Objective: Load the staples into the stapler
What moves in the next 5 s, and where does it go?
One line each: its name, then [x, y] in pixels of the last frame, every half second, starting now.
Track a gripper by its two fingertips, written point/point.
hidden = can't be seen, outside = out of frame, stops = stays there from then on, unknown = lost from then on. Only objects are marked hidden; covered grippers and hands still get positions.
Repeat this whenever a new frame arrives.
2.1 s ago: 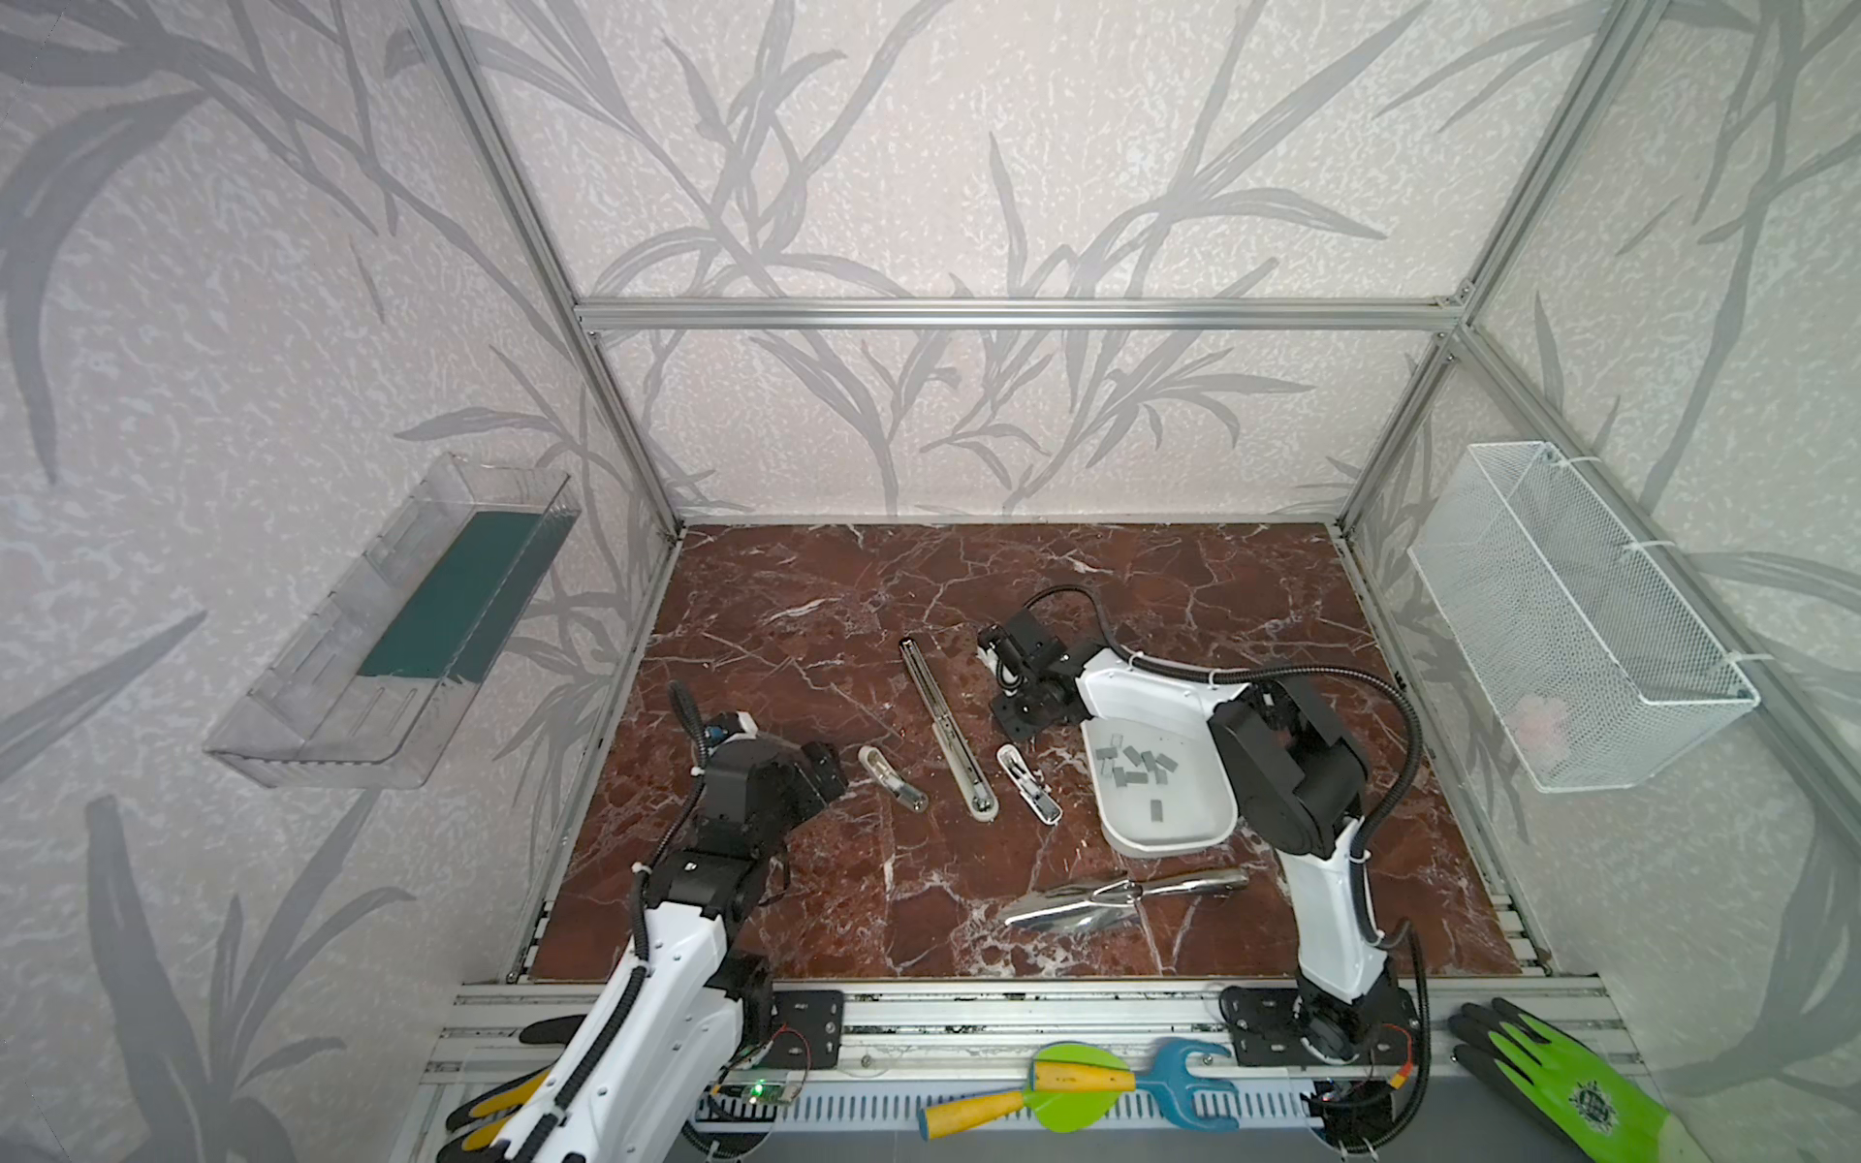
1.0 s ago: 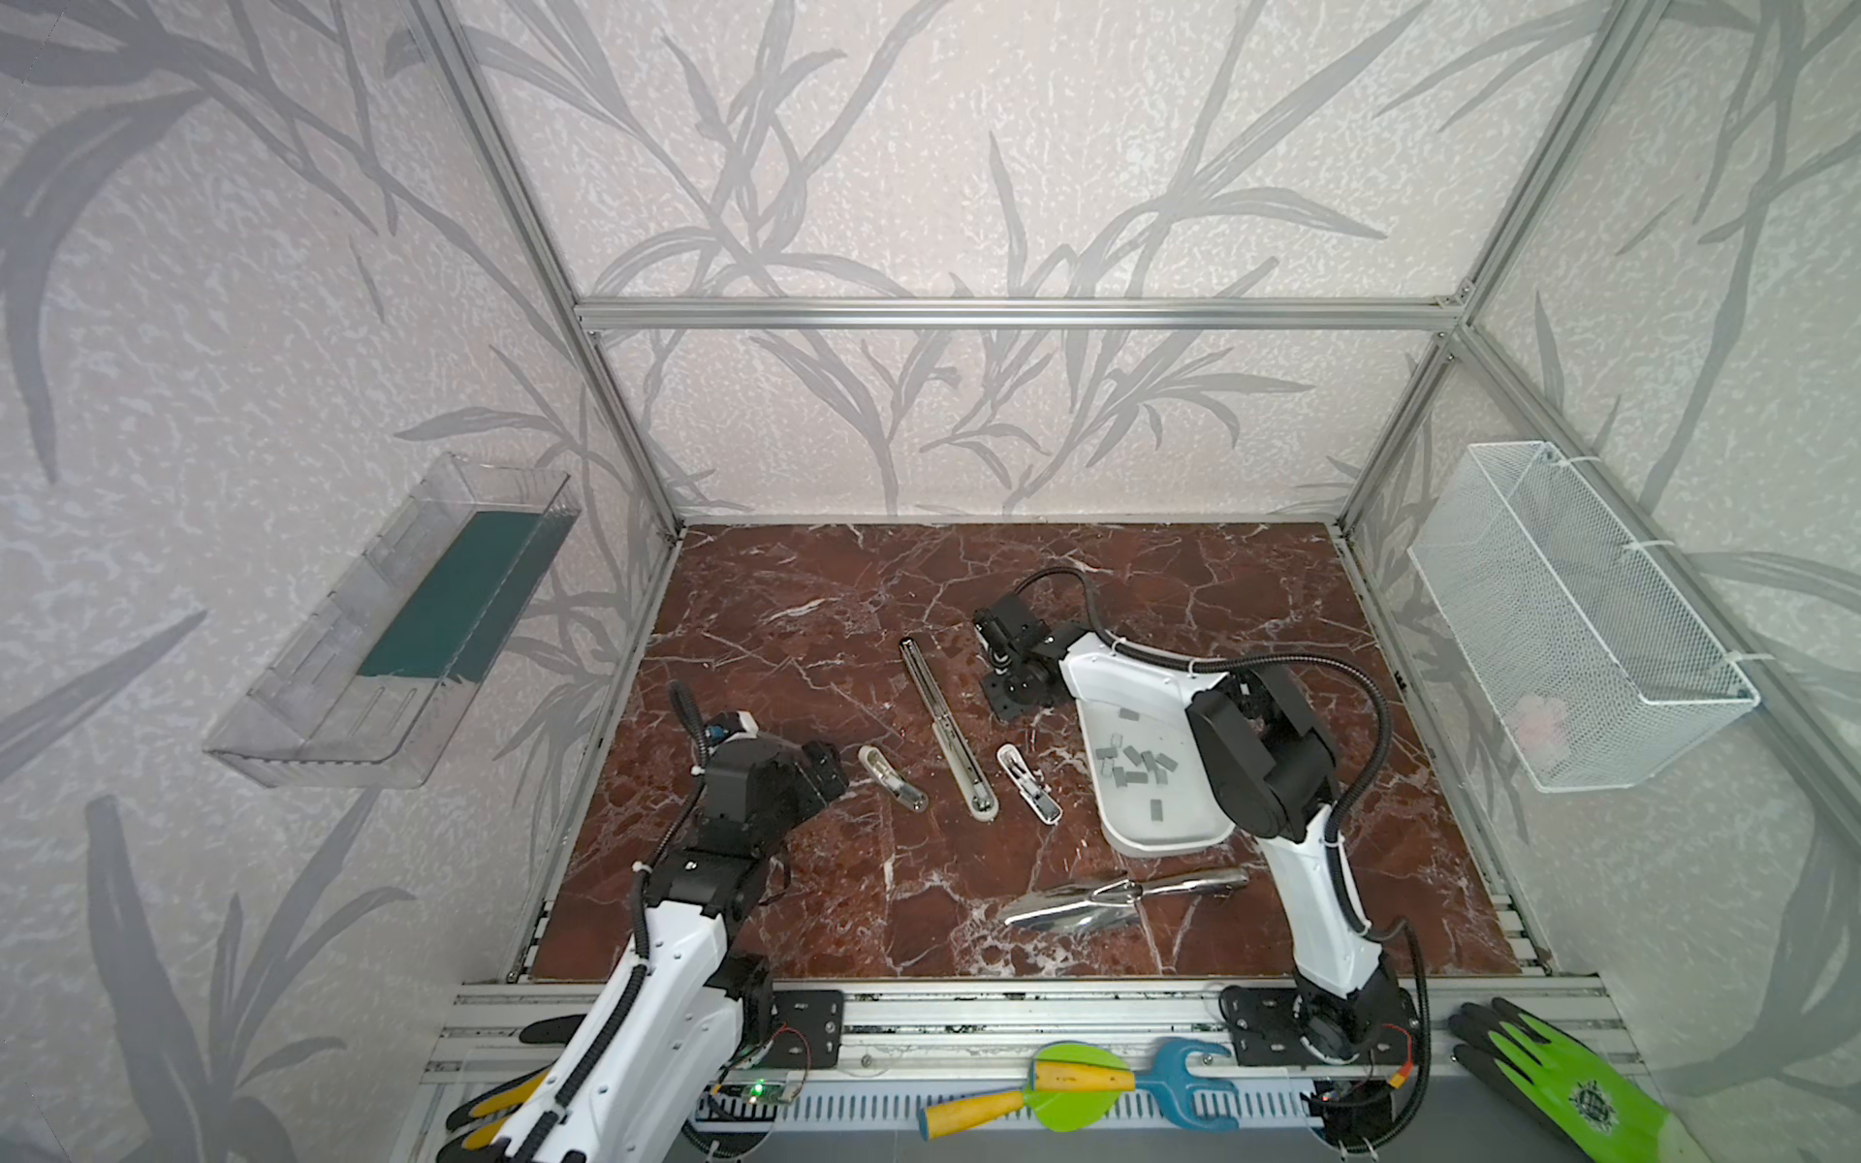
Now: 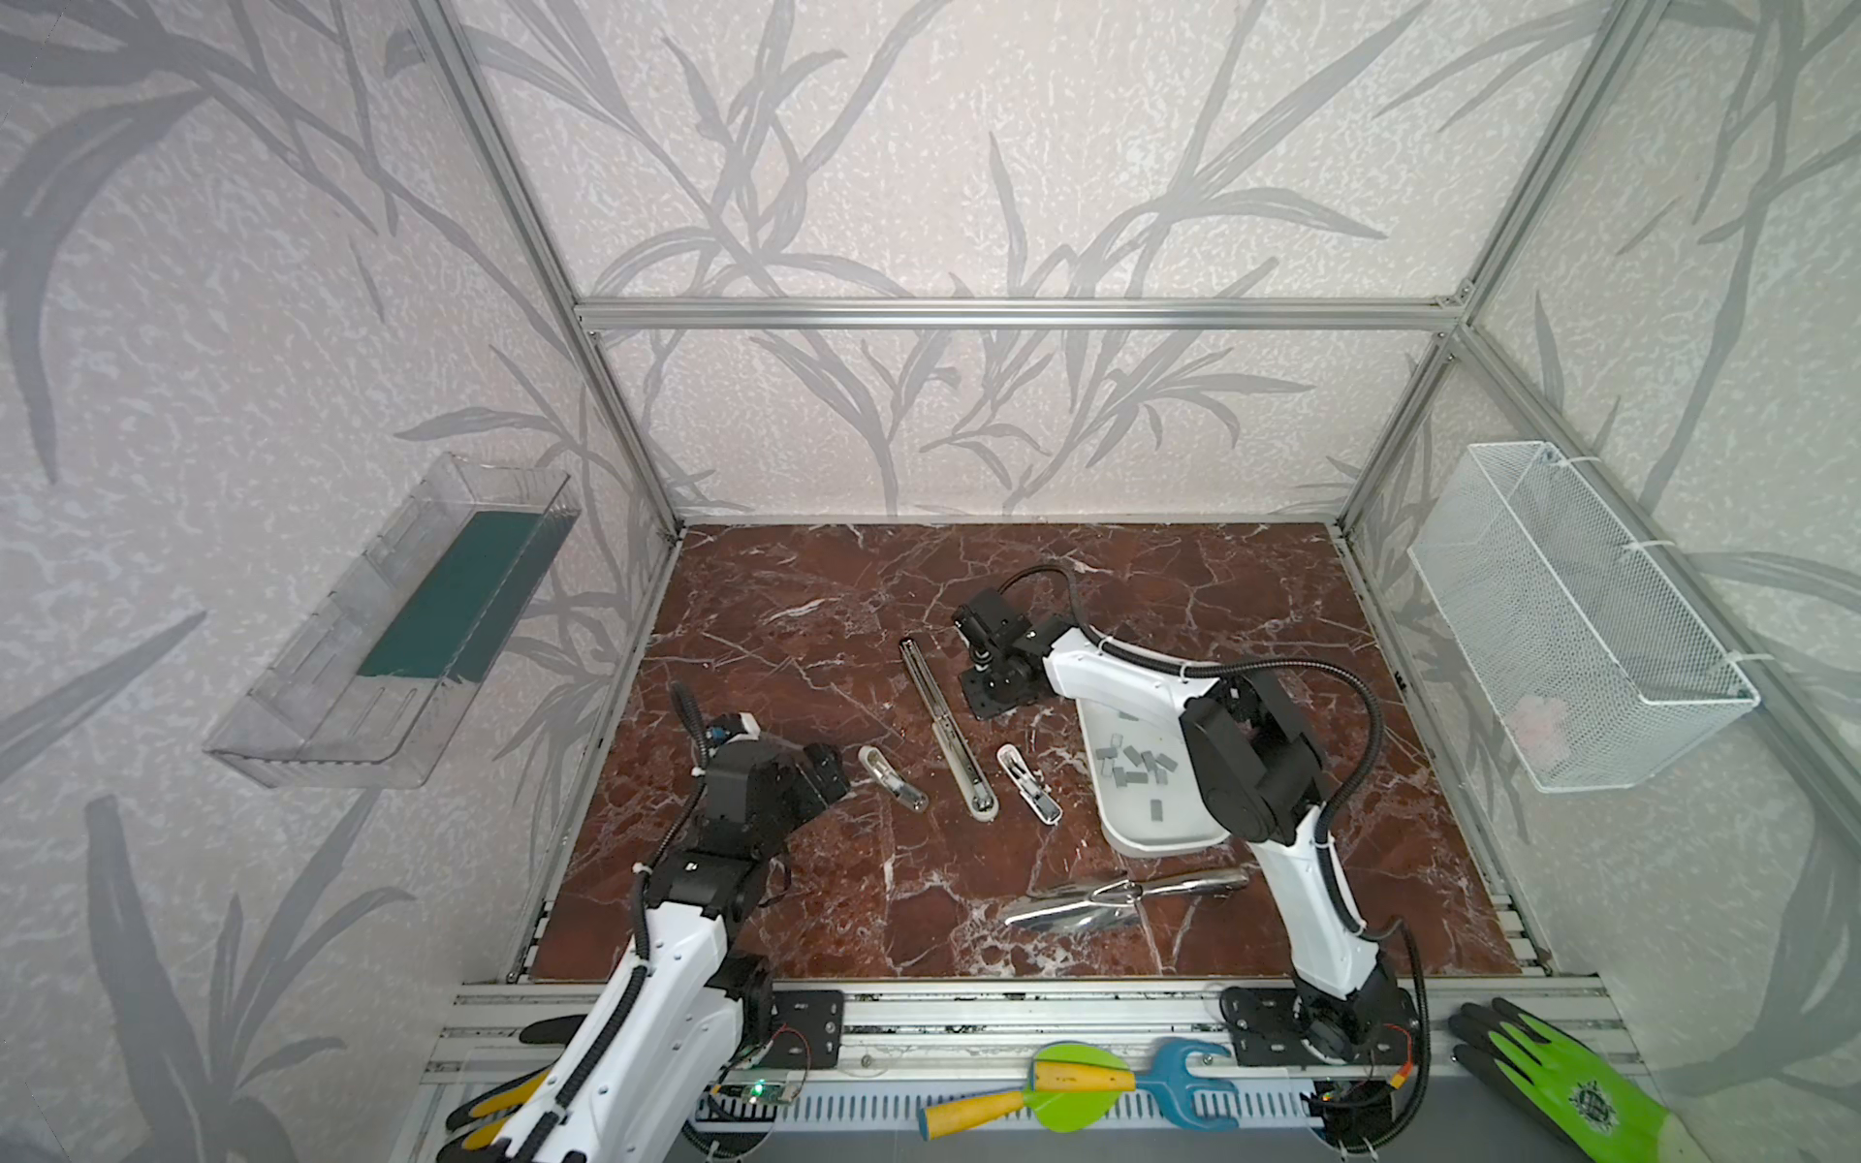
robot's right gripper: [976, 699]/[997, 690] [984, 706]/[1002, 699] [979, 701]/[994, 695] [982, 700]/[991, 696] [977, 699]/[985, 696] [912, 760]/[920, 755] [893, 777]/[900, 772] stops

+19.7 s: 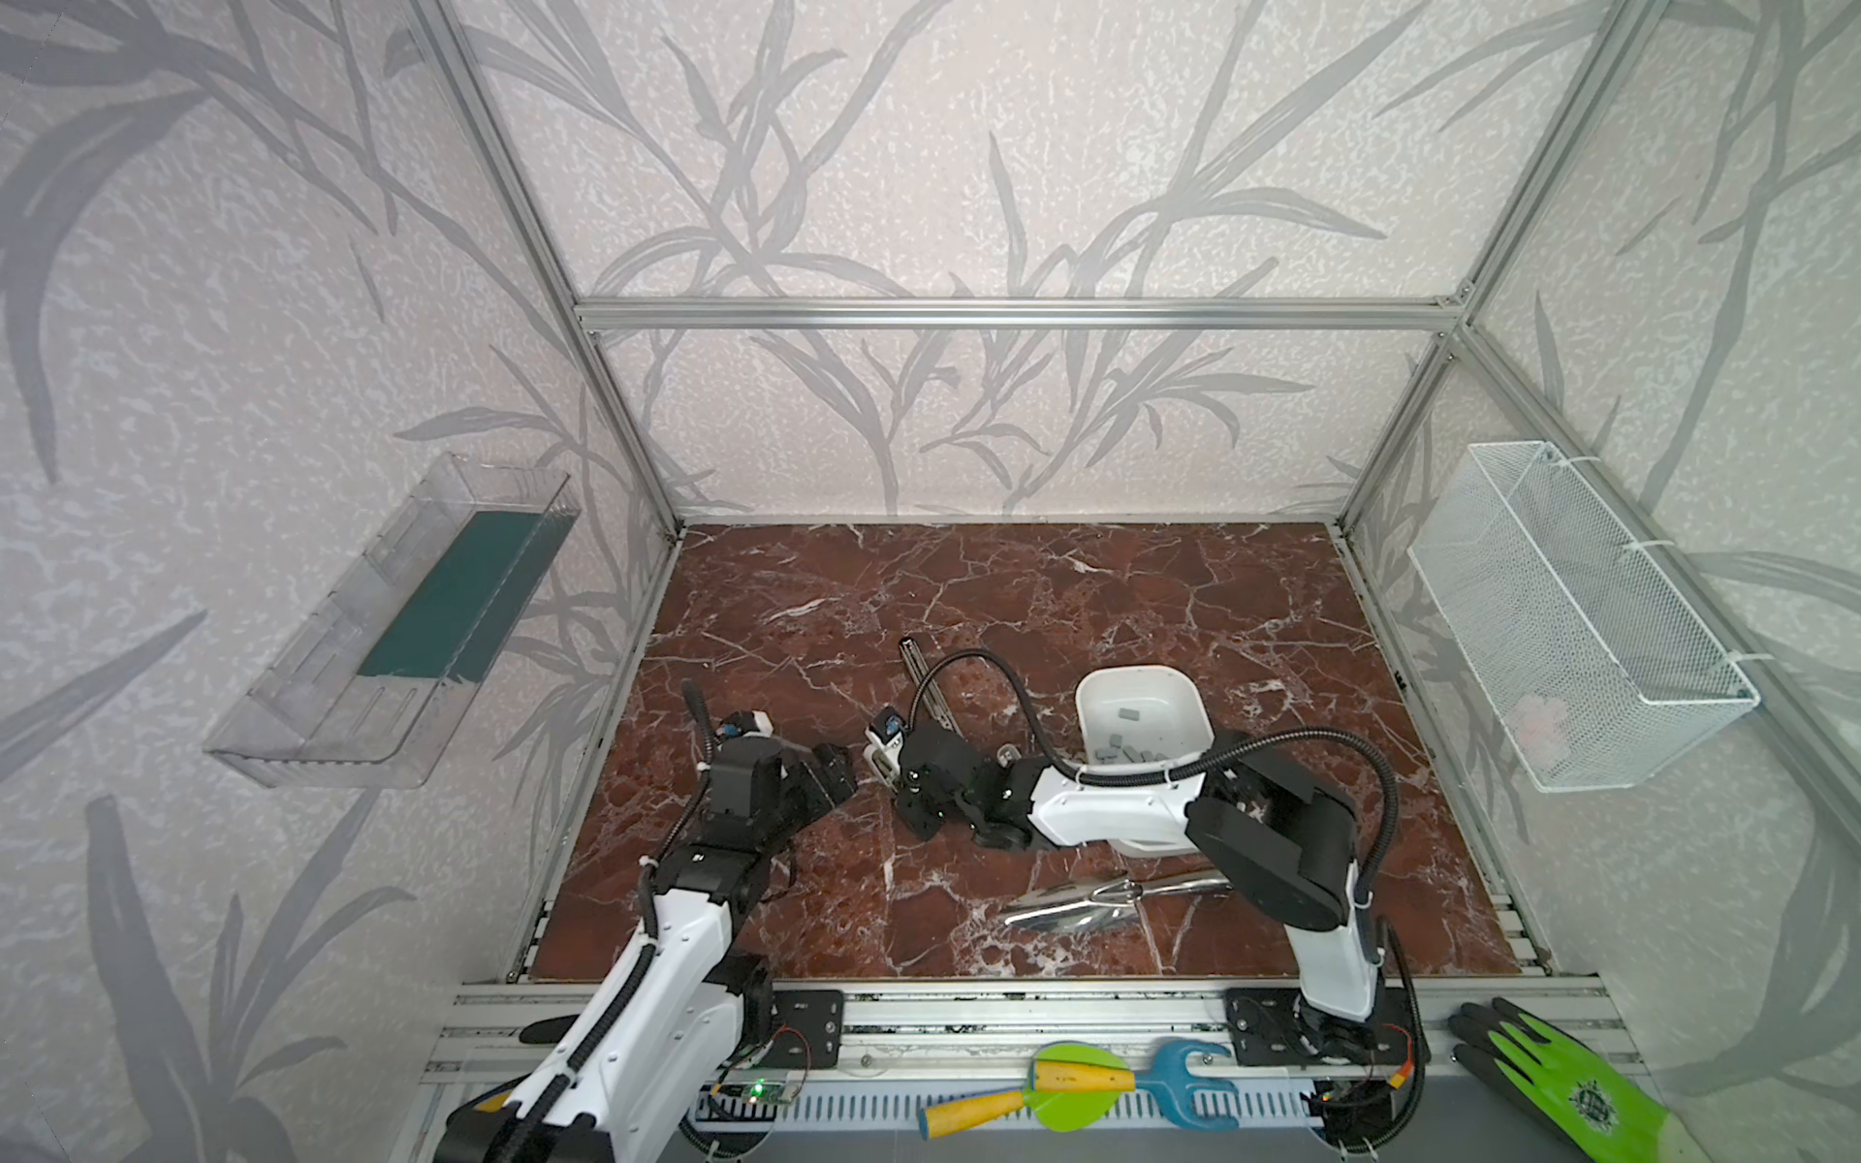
robot's left gripper: [791, 788]/[846, 753] [791, 788]/[846, 753] [791, 788]/[846, 753] [793, 782]/[848, 749] [808, 767]/[859, 737] [810, 766]/[861, 736] [815, 773]/[866, 743] [847, 770]/[893, 745] [891, 753]/[927, 744] stops
robot's right gripper: [894, 785]/[901, 778] [894, 786]/[900, 779] [893, 787]/[899, 781] [895, 796]/[913, 778] [884, 772]/[900, 757] [899, 781]/[911, 771] [909, 790]/[920, 781] [914, 806]/[932, 789] [916, 805]/[925, 797] [922, 805]/[928, 799] [931, 803]/[941, 792]

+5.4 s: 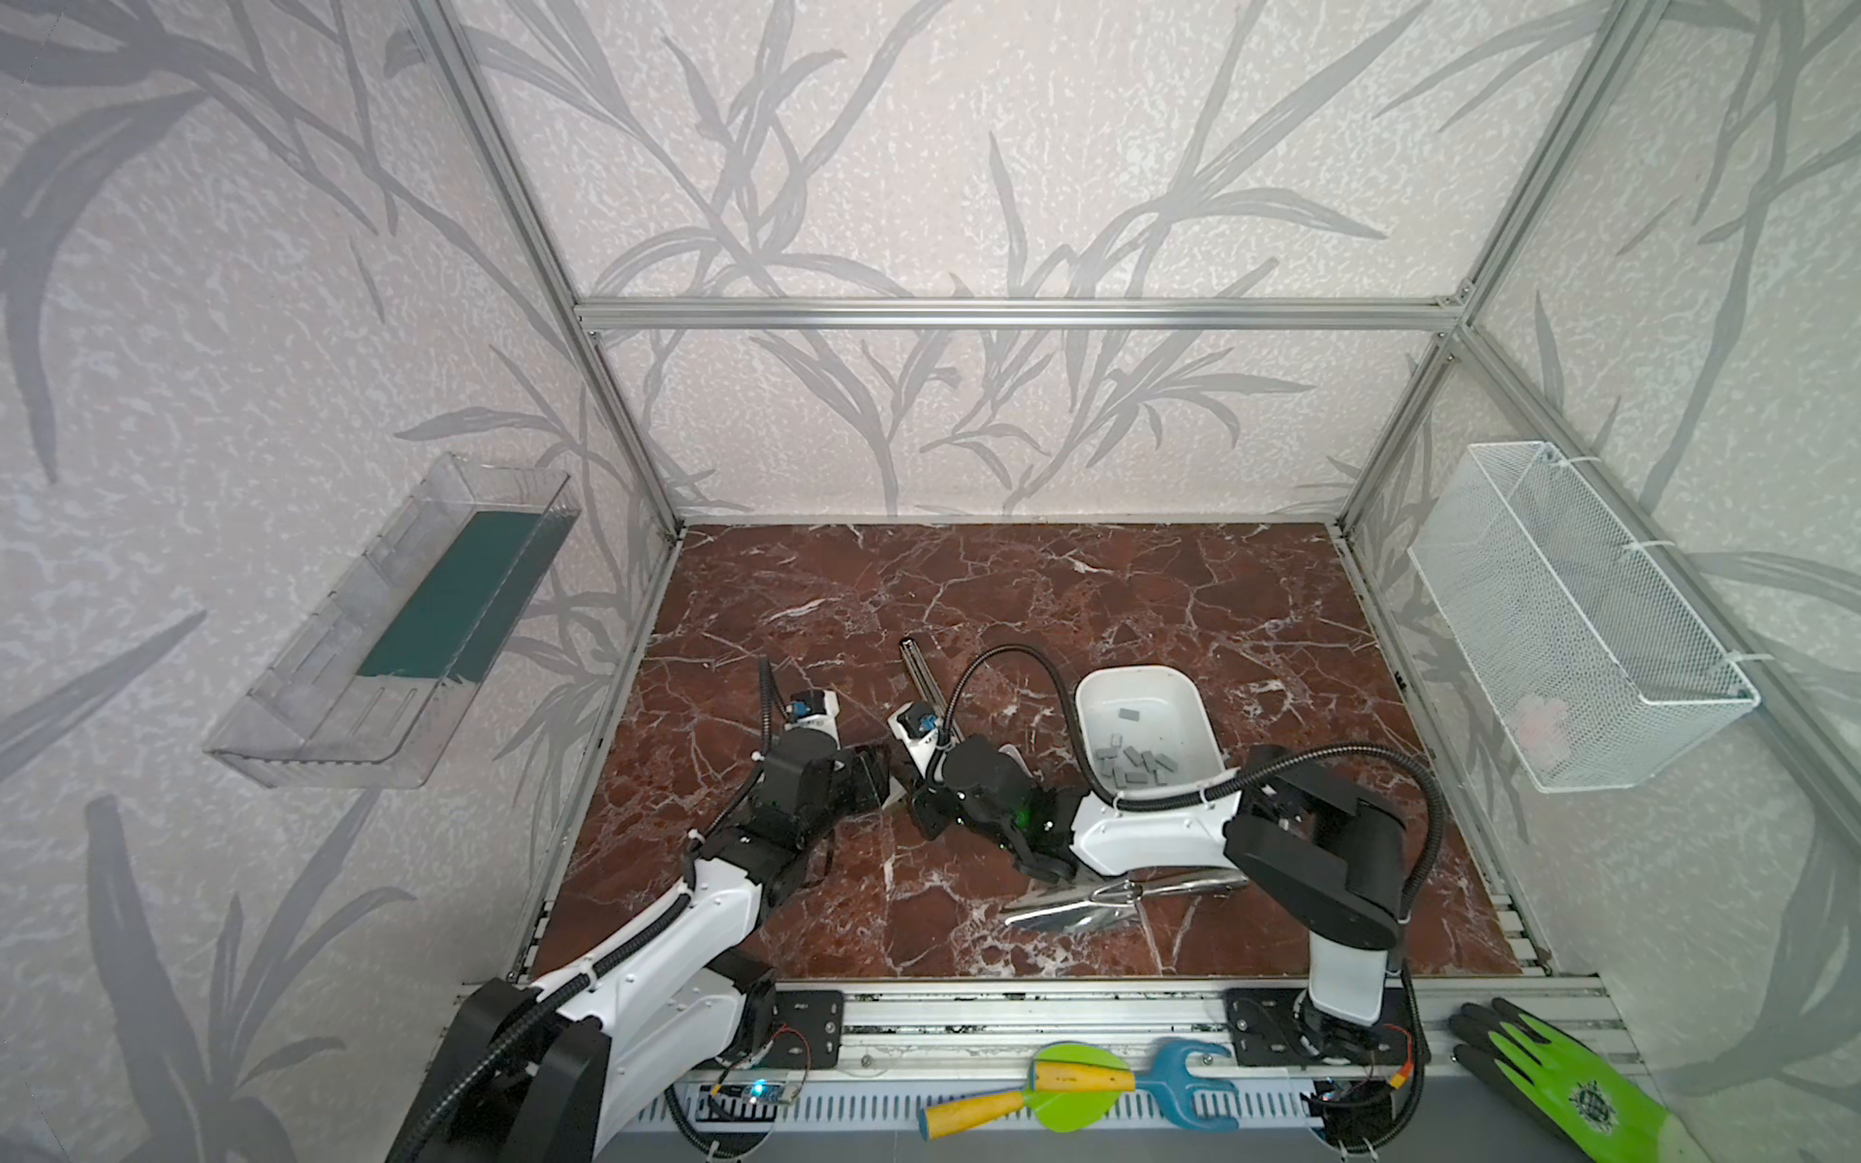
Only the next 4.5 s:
robot's left gripper: [858, 757]/[889, 749] [853, 771]/[884, 761] [862, 776]/[891, 767] [858, 769]/[890, 760] [844, 755]/[886, 744] [846, 710]/[904, 690] [882, 705]/[933, 684] [901, 704]/[947, 682] [911, 678]/[953, 653] [906, 650]/[933, 632]
robot's right gripper: [889, 770]/[900, 759] [891, 778]/[899, 772] [894, 788]/[900, 786] [892, 790]/[904, 783] [905, 783]/[930, 765] [949, 799]/[984, 770] [963, 801]/[990, 780] [971, 791]/[982, 783] stops

